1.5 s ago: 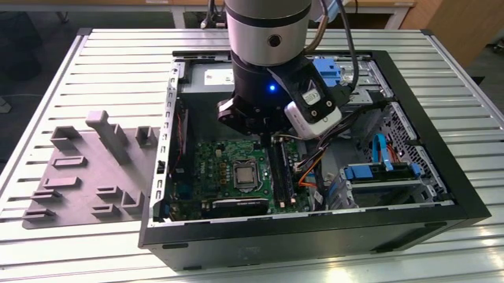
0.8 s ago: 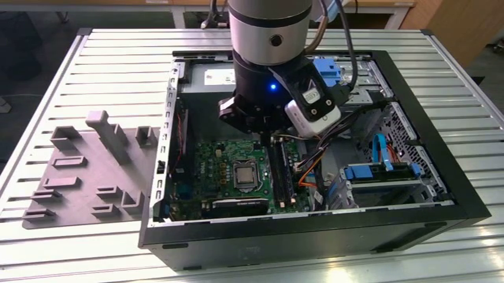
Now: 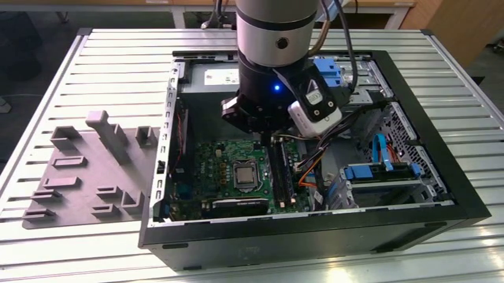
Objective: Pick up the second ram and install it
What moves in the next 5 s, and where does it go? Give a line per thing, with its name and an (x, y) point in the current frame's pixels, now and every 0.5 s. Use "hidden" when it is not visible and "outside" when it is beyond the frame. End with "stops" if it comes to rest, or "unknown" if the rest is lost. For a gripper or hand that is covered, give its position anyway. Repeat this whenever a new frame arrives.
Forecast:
RAM stick: (268, 149) (268, 150) (269, 151) (270, 151) (270, 152) (272, 152) (274, 153) stops

